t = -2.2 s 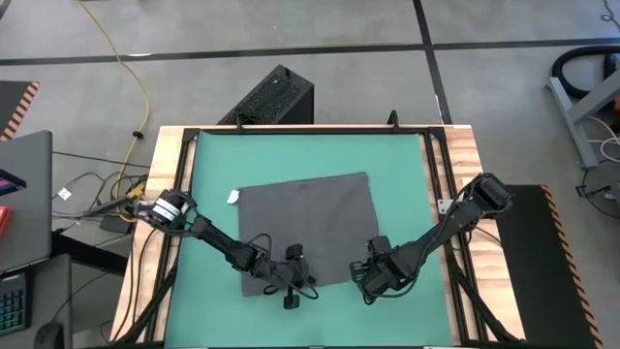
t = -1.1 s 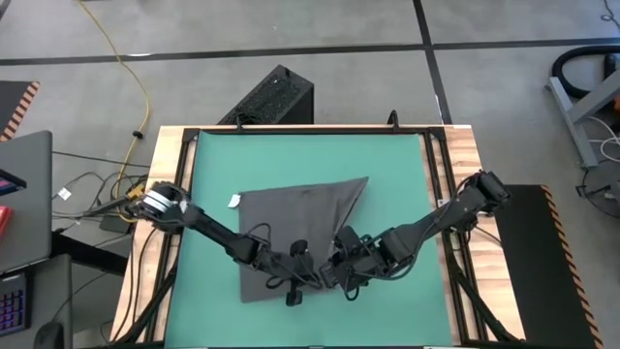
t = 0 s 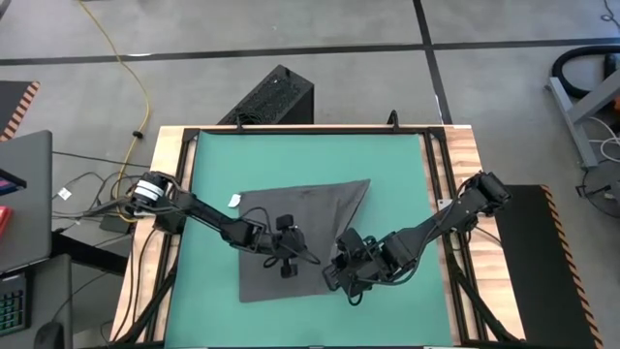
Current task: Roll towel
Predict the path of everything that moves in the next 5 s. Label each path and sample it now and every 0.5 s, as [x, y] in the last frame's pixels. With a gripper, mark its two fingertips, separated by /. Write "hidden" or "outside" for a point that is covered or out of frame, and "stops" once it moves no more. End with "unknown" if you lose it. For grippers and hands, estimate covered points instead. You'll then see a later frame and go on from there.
grey towel: [298, 240] [301, 242] [299, 241] [299, 241] [299, 241] [298, 243] [296, 246] [294, 250] [298, 254] stops
robot's left gripper: [307, 247]/[307, 247] [311, 249]/[311, 249] [315, 244]/[315, 244] [299, 243]/[299, 243] [283, 242]/[283, 242] [286, 249]/[286, 249] [287, 247]/[287, 247] [288, 246]/[288, 246] [302, 255]/[302, 255] [312, 242]/[312, 242] [277, 244]/[277, 244]
robot's right gripper: [332, 263]/[332, 263] [331, 264]/[332, 264] [313, 265]/[313, 264] [313, 264]/[314, 263] [313, 263]/[313, 262] [302, 260]/[303, 260] [287, 276]/[287, 275] [284, 280]/[285, 279] [288, 284]/[288, 283] stops

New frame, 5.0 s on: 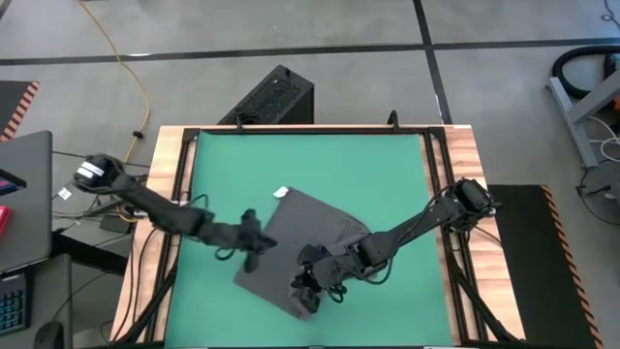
robot's left gripper: [277, 244]/[277, 244] [269, 253]/[269, 253] [276, 263]/[276, 263] [278, 259]/[278, 259] [279, 256]/[279, 256] [280, 245]/[280, 245] [255, 239]/[255, 239] [246, 252]/[246, 252] [245, 245]/[245, 245] [245, 241]/[245, 241] [247, 248]/[247, 248]
robot's right gripper: [291, 287]/[292, 286] [289, 282]/[289, 281] [286, 283]/[286, 282] [279, 282]/[280, 282] [267, 295]/[267, 294] [268, 288]/[268, 287] [262, 277]/[263, 277] [259, 273]/[259, 272] [254, 277]/[254, 276] [246, 268]/[246, 268] [245, 267]/[245, 267]

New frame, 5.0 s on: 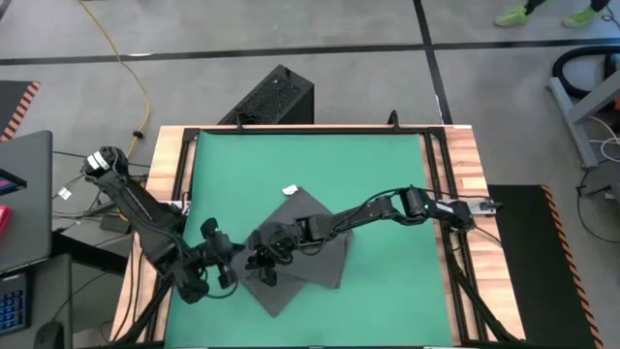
robot's left gripper: [247, 248]/[247, 248] [238, 262]/[238, 262] [235, 267]/[235, 267] [236, 272]/[236, 272] [242, 267]/[242, 267] [245, 268]/[245, 268] [239, 269]/[239, 269] [233, 265]/[233, 265] [253, 289]/[253, 289] stops
robot's right gripper: [245, 267]/[245, 267] [244, 268]/[244, 267] [244, 269]/[244, 268] [243, 267]/[243, 266] [239, 268]/[239, 267] [238, 264]/[238, 263] [238, 269]/[238, 257] [247, 257]/[245, 242] [330, 278]/[320, 264] [334, 295]/[324, 284] [329, 287]/[321, 275]

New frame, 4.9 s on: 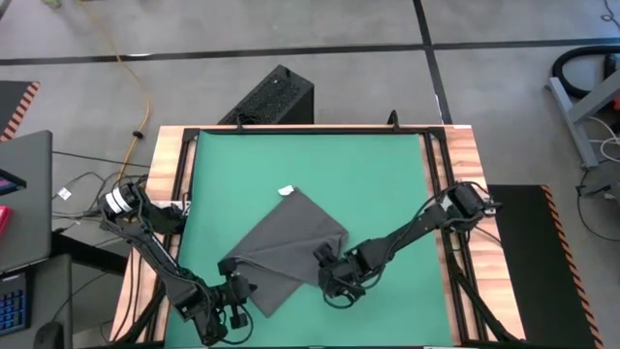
robot's left gripper: [258, 288]/[258, 288] [258, 289]/[258, 289] [259, 289]/[259, 289] [259, 288]/[259, 288] [259, 288]/[259, 288] [259, 287]/[259, 287] [258, 287]/[258, 287] [258, 286]/[258, 286] [250, 263]/[250, 263] [230, 236]/[231, 237] [231, 249]/[232, 255]
robot's right gripper: [329, 285]/[320, 273] [331, 292]/[322, 281] [329, 284]/[328, 282] [318, 271]/[318, 270] [303, 233]/[302, 232] [295, 209]/[295, 208] [285, 192]/[285, 191] [276, 198]/[276, 189] [276, 197]/[276, 183] [285, 280]/[281, 264] [263, 301]/[262, 283]

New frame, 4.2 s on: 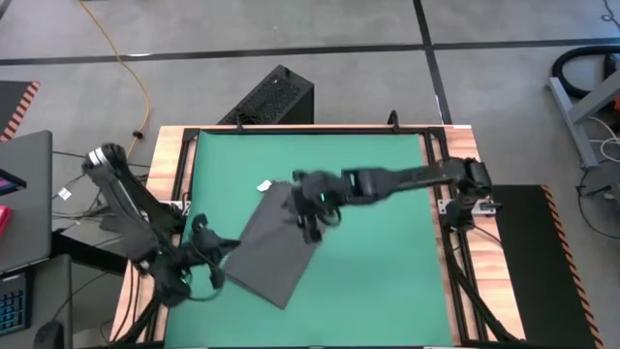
grey towel: [280, 242] [280, 242] [280, 242] [280, 242] [281, 243] [283, 246] [289, 249] [295, 253] [301, 257] stops
robot's left gripper: [242, 244]/[242, 244] [227, 247]/[227, 251] [231, 257]/[231, 262] [237, 272]/[238, 275] [239, 273]/[240, 276] [241, 272]/[241, 275] [246, 276]/[247, 279] [254, 283]/[254, 286] [256, 266]/[256, 266] [266, 252]/[266, 252] [266, 245]/[266, 245]
robot's right gripper: [281, 228]/[279, 213] [278, 305]/[273, 287] [260, 306]/[260, 288] [263, 300]/[263, 293] [269, 297]/[270, 290] [290, 303]/[290, 301] [339, 303]/[339, 302] [302, 332]/[302, 327] [279, 331]/[281, 317] [278, 327]/[280, 314] [266, 315]/[270, 298]

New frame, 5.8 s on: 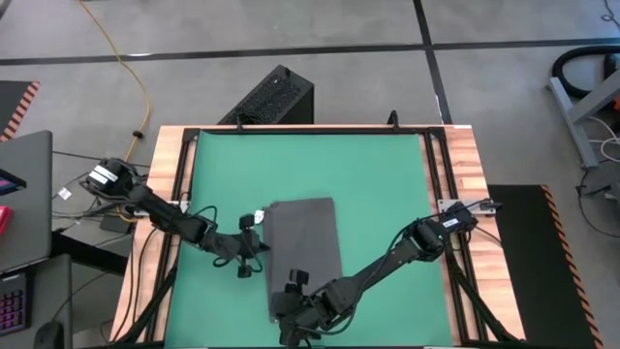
robot's right gripper: [273, 314]/[276, 298] [272, 312]/[274, 296] [276, 325]/[277, 309] [279, 322]/[280, 307] [280, 322]/[282, 307] [281, 313]/[281, 312] [271, 310]/[271, 309] [275, 291]/[275, 290] [279, 281]/[280, 281] [262, 299]/[262, 299] [260, 319]/[260, 319]

